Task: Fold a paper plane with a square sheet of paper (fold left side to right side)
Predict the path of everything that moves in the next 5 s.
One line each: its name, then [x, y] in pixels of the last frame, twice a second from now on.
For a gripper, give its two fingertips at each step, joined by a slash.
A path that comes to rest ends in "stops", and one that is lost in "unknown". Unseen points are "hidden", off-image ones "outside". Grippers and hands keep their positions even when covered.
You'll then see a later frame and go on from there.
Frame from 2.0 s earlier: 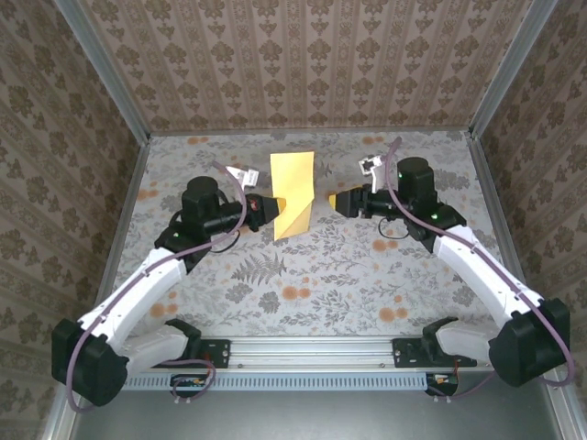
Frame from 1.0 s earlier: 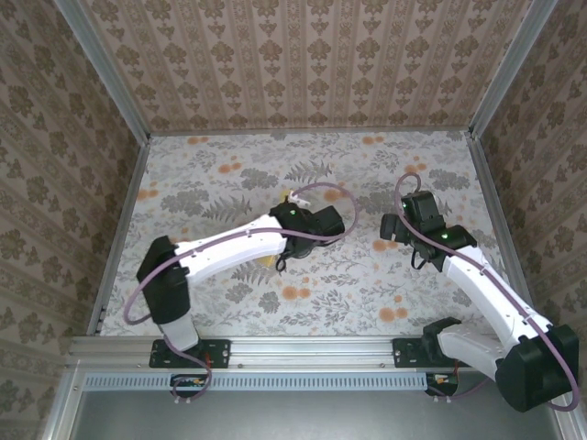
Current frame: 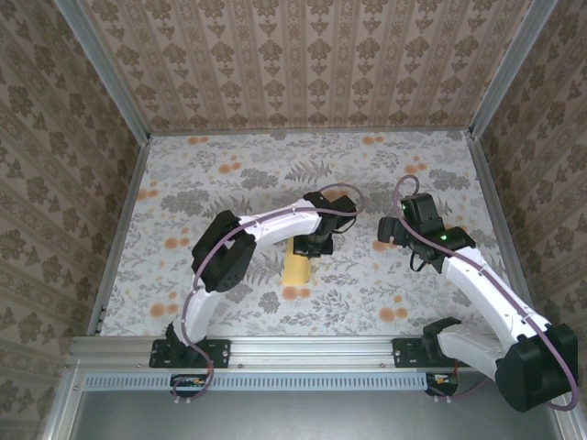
robot's left gripper: [308, 254]/[308, 254] [310, 255]/[323, 255] [298, 237]/[322, 236] [263, 244]/[284, 237] [261, 248]/[280, 240] [264, 251]/[283, 242] [276, 257]/[294, 249] [284, 258]/[301, 251] [288, 259]/[302, 253] [294, 257]/[297, 256] [296, 258]/[296, 258]
robot's right gripper: [387, 228]/[422, 232] [380, 229]/[414, 233] [357, 231]/[382, 235] [315, 234]/[333, 237] [304, 226]/[321, 229] [303, 227]/[320, 230] [303, 229]/[321, 232] [303, 230]/[321, 232] [303, 230]/[321, 232] [303, 230]/[321, 232] [307, 225]/[327, 225]

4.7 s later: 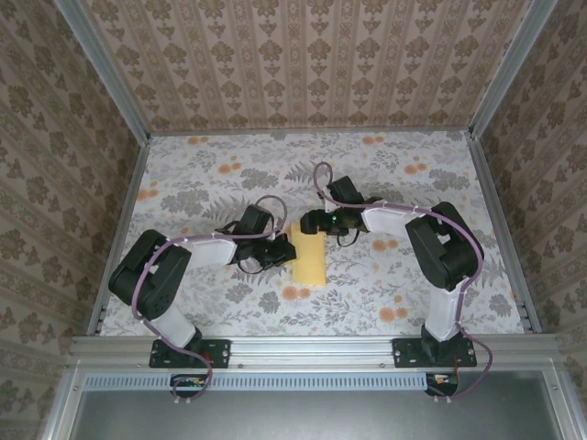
robot's left gripper: [296, 258]/[296, 258] [296, 258]/[296, 258] [296, 258]/[296, 258] [296, 258]/[296, 258] [296, 258]/[296, 258] [296, 258]/[296, 258] [291, 264]/[296, 260] [278, 242]/[284, 239] [305, 229]/[309, 227] [312, 240]/[315, 239] [312, 242]/[314, 241]
robot's right gripper: [303, 228]/[322, 229] [314, 236]/[335, 231] [302, 287]/[321, 267] [293, 300]/[309, 277] [292, 291]/[302, 276] [298, 282]/[299, 280] [298, 280]/[298, 280] [300, 281]/[300, 280] [299, 282]/[300, 282] [300, 280]/[301, 280] [311, 272]/[311, 272]

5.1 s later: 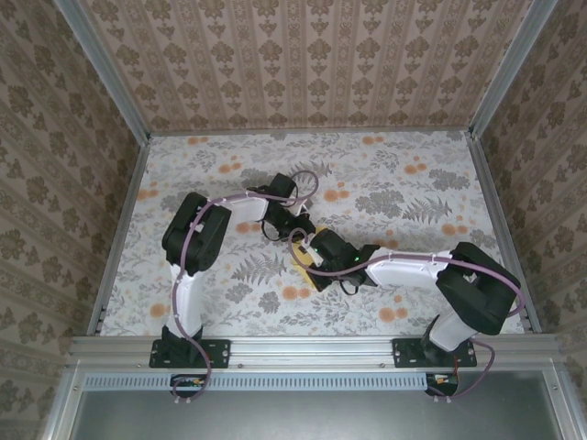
robot's left gripper: [312, 242]/[314, 241] [312, 242]/[314, 241] [312, 242]/[314, 241] [312, 242]/[314, 241] [312, 242]/[314, 241] [312, 242]/[314, 241] [312, 241]/[316, 240] [301, 226]/[307, 224] [294, 244]/[297, 244] [306, 254]/[309, 253] [306, 260]/[308, 259]
robot's right gripper: [311, 272]/[311, 272] [318, 265]/[318, 265] [322, 265]/[322, 265] stops

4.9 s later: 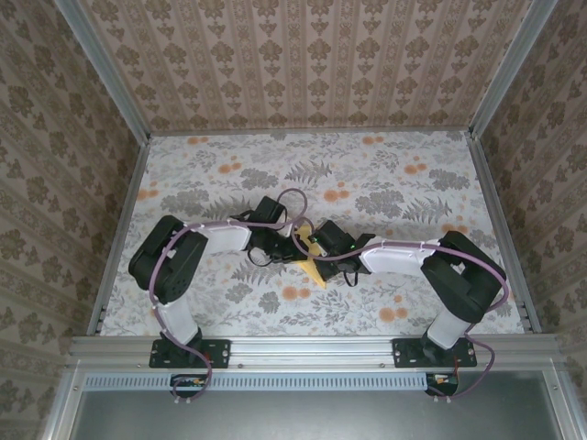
robot's right gripper: [324, 264]/[324, 263] [324, 264]/[324, 264] [324, 264]/[324, 263] [323, 253]/[328, 251] [316, 266]/[316, 266] [308, 275]/[309, 275] [310, 275]/[310, 275] [312, 277]/[312, 277] [316, 281]/[317, 281] [322, 285]/[322, 285] [326, 289]/[327, 289]

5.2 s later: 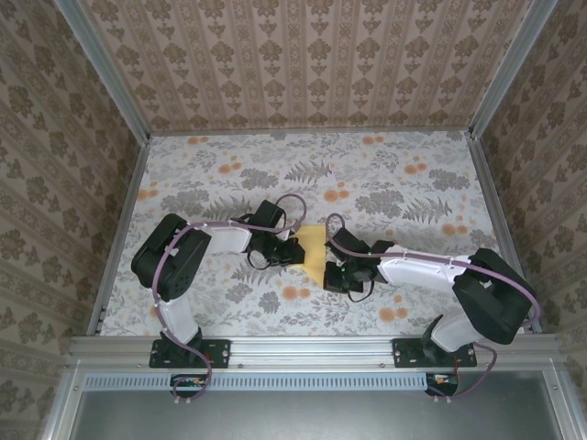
robot's left gripper: [302, 263]/[303, 262] [302, 263]/[303, 262] [297, 257]/[301, 257] [305, 265]/[307, 265] [310, 271]/[312, 272] [310, 273]/[312, 273] [307, 273]/[309, 273] [304, 269]/[305, 269] [292, 258]/[293, 258] [287, 255]/[288, 255] [278, 245]/[288, 245]
robot's right gripper: [327, 287]/[328, 287] [319, 280]/[320, 280] [319, 282]/[319, 282] [319, 282]/[319, 282] [319, 282]/[319, 282] [319, 282]/[320, 282] [319, 282]/[320, 282] [320, 282]/[320, 282] [320, 282]/[320, 282] [320, 282]/[320, 282] [317, 269]/[329, 269]

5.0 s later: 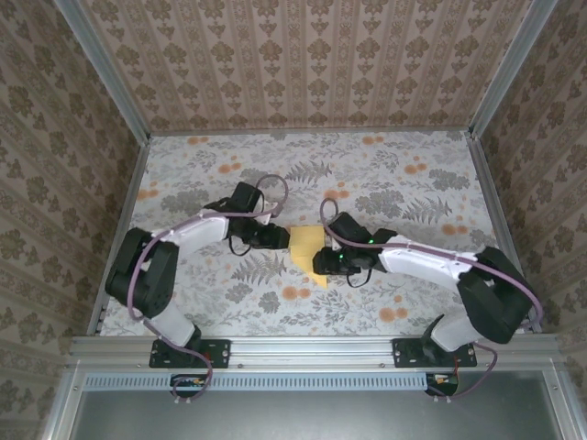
robot's left gripper: [277, 245]/[288, 245] [277, 257]/[290, 252] [289, 261]/[300, 255] [295, 256]/[301, 253] [298, 249]/[303, 246] [298, 248]/[303, 246] [290, 247]/[301, 241] [287, 250]/[294, 246] [296, 257]/[305, 252] stops
robot's right gripper: [317, 268]/[330, 268] [320, 254]/[336, 251] [321, 259]/[337, 255] [315, 265]/[332, 257] [312, 277]/[326, 268] [313, 273]/[323, 266] [318, 270]/[318, 270] [315, 273]/[315, 273] stops

